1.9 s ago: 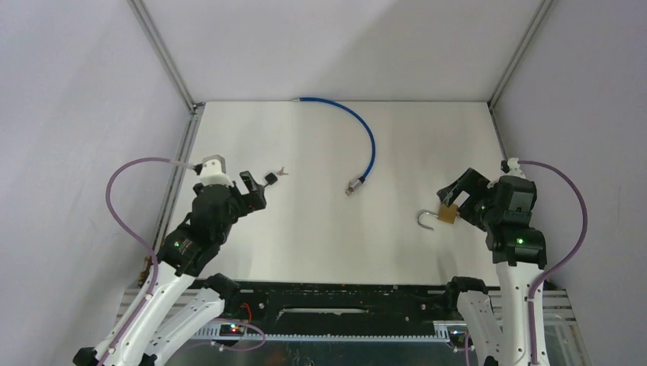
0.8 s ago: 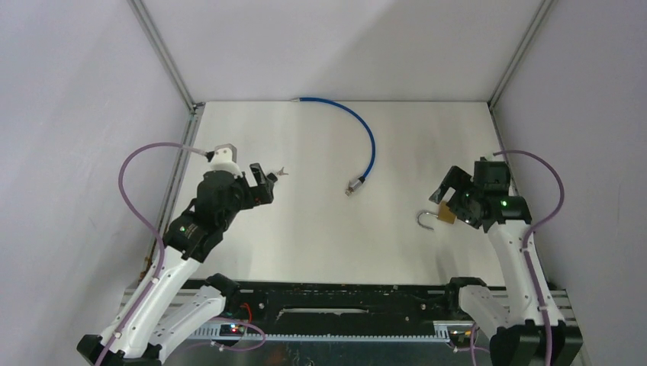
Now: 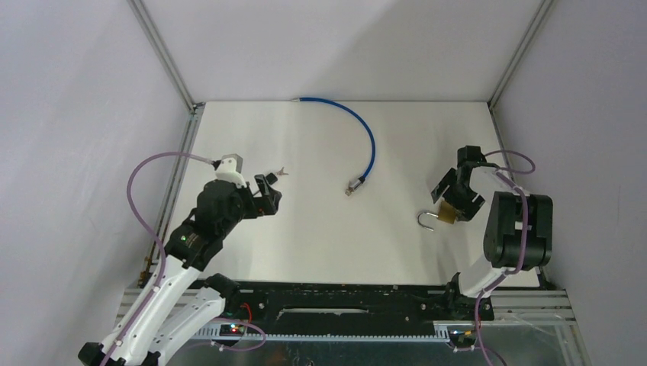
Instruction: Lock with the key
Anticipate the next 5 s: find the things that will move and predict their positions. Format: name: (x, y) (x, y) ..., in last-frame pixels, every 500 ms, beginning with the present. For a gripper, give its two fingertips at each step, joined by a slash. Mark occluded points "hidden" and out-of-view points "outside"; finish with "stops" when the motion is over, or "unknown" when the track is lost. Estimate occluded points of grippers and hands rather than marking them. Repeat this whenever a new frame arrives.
brass padlock: (441, 215) (427, 210) (414, 205) (379, 213) (357, 218) (357, 217) (356, 221) (353, 227) (350, 233) (350, 239) (349, 239)
small silver key: hidden hidden hidden hidden hidden hidden (378, 221) (375, 228) (374, 236) (375, 243) hidden
robot's left gripper: (251, 196)/(279, 193) (251, 196)/(279, 193) (262, 186)/(286, 189) (317, 198)/(333, 222) (335, 214)/(346, 239) (342, 227)/(343, 231) (345, 228)/(345, 228) (337, 226)/(337, 226) (336, 231)/(336, 231) (331, 236)/(331, 236) (331, 232)/(331, 232)
robot's right gripper: (437, 202)/(458, 218) (440, 203)/(453, 212) (417, 195)/(431, 202) (369, 209)/(382, 213) (355, 215)/(368, 218) (355, 216)/(367, 219) (357, 216)/(374, 217) (366, 207)/(381, 195) (369, 228)/(375, 196) (357, 246)/(356, 218) (350, 239)/(350, 232)

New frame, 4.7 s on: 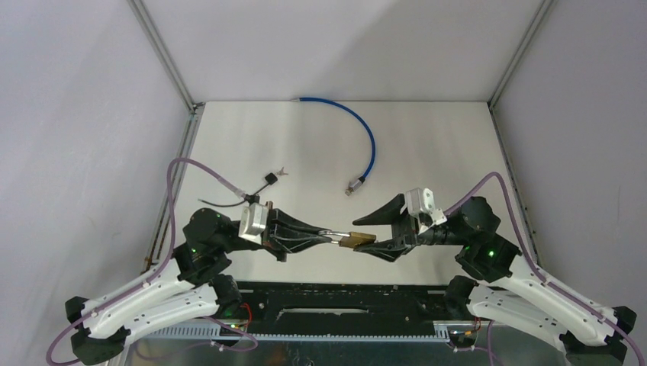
robot's left gripper: (331, 235)/(331, 235) (330, 224)/(330, 233) (324, 207)/(327, 236) (333, 219)/(334, 234) (338, 228)/(338, 232) (341, 229)/(341, 229) (342, 227)/(343, 233) (342, 232)/(342, 232) (337, 233)/(337, 234) (328, 228)/(328, 229) (328, 229)/(328, 230)
robot's right gripper: (353, 246)/(352, 223) (350, 239)/(350, 233) (354, 244)/(353, 238) (359, 244)/(359, 238) (359, 242)/(359, 235) (359, 239)/(359, 232) (359, 238)/(359, 232) (359, 238)/(359, 231) (368, 243)/(369, 218) (362, 241)/(363, 215) (353, 240)/(353, 215)

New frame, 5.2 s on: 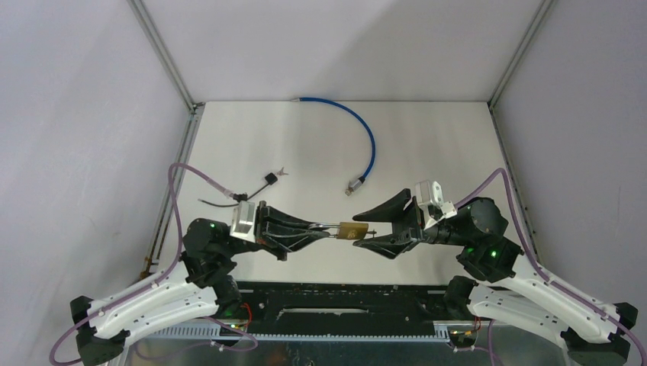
robot's left gripper: (328, 229)/(328, 229) (328, 229)/(328, 229) (326, 220)/(327, 231) (333, 218)/(335, 239) (338, 221)/(339, 236) (342, 233)/(342, 233) (343, 235)/(343, 235) (339, 231)/(339, 231) (338, 231)/(338, 231) (338, 231)/(338, 231) (342, 223)/(342, 223)
robot's right gripper: (353, 240)/(352, 218) (350, 232)/(350, 226) (356, 236)/(356, 230) (362, 235)/(363, 229) (363, 236)/(363, 230) (364, 235)/(364, 229) (367, 240)/(368, 213) (359, 244)/(361, 216) (355, 237)/(355, 223) (355, 231)/(355, 225) (344, 226)/(344, 220)

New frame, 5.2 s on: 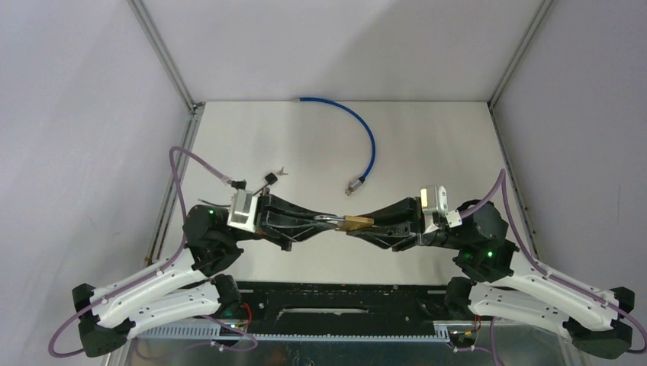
brass padlock: (347, 222) (356, 234) (359, 238) (361, 238) (361, 238) (354, 232) (353, 231) (364, 240) (366, 240) (368, 240) (365, 231)
robot's left gripper: (340, 223)/(340, 223) (344, 234)/(344, 234) (346, 237)/(346, 237) (349, 237)/(349, 239) (350, 242)/(350, 243) (351, 238)/(351, 239) (366, 233)/(366, 234) (357, 241)/(357, 243) (359, 245)/(359, 247) (362, 248)/(362, 249) (363, 255)/(363, 262)
robot's right gripper: (344, 226)/(345, 220) (359, 237)/(359, 231) (361, 240)/(362, 234) (364, 241)/(365, 235) (365, 242)/(365, 236) (358, 239)/(359, 233) (343, 241)/(343, 235) (369, 240)/(370, 234) (369, 241)/(370, 235) (373, 241)/(374, 234) (366, 233)/(367, 227)

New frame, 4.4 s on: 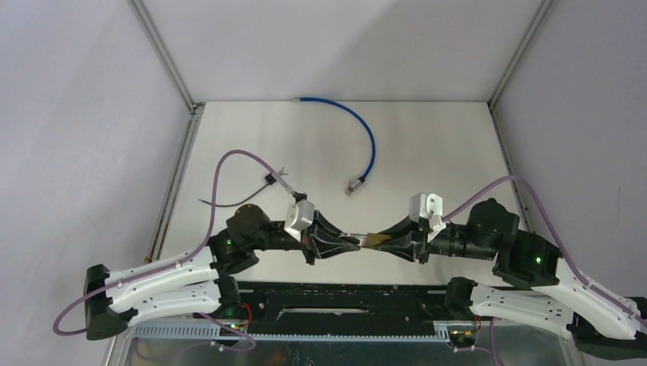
brass padlock: (368, 241) (365, 232) (363, 223) (365, 227) (365, 240) (358, 248) (358, 247) (358, 246) (359, 241) (357, 242) (354, 238)
robot's left gripper: (362, 247)/(362, 248) (363, 255)/(363, 262) (357, 249)/(357, 263) (347, 235)/(349, 257) (347, 241)/(347, 263) (348, 244)/(348, 261) (348, 254)/(348, 255) (349, 253)/(349, 253) (346, 249)/(346, 249) stops
robot's right gripper: (372, 240)/(373, 234) (366, 234)/(367, 228) (368, 226)/(369, 219) (377, 228)/(378, 222) (371, 240)/(372, 233) (368, 248)/(368, 241) (367, 247)/(367, 240) (367, 249)/(367, 237) (365, 254)/(366, 225) (361, 248)/(363, 228) (360, 242)/(360, 236)

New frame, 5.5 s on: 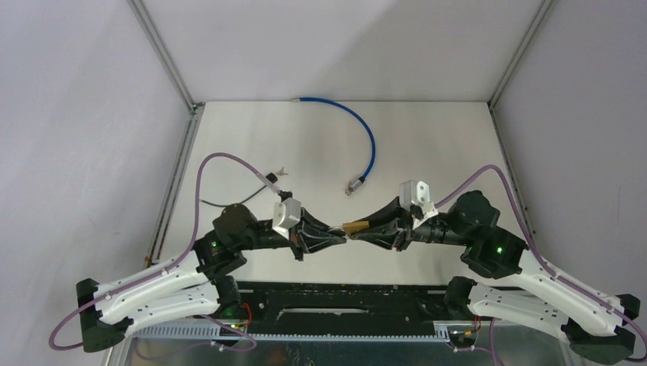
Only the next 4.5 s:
brass padlock: (349, 228) (358, 239) (355, 245) (351, 244) (350, 241) (342, 244) (327, 220) (317, 219) (295, 225) (284, 225)
small silver key: hidden hidden (380, 244) (376, 243) (375, 240) (383, 236) (361, 239) stops
robot's left gripper: (350, 240)/(350, 240) (351, 245)/(351, 245) (346, 248)/(346, 248) (342, 249)/(342, 249) (341, 247)/(341, 247) (332, 249)/(332, 249) (320, 224)/(320, 224) (309, 231)/(309, 231) (294, 237)/(294, 237) (272, 235)/(284, 229)
robot's right gripper: (347, 232)/(347, 226) (350, 241)/(352, 221) (370, 248)/(375, 221) (371, 247)/(374, 225) (371, 239)/(371, 235) (380, 232)/(381, 228) (354, 223)/(356, 221) (357, 237)/(364, 236) (367, 221)/(387, 220) (371, 220)/(392, 219)

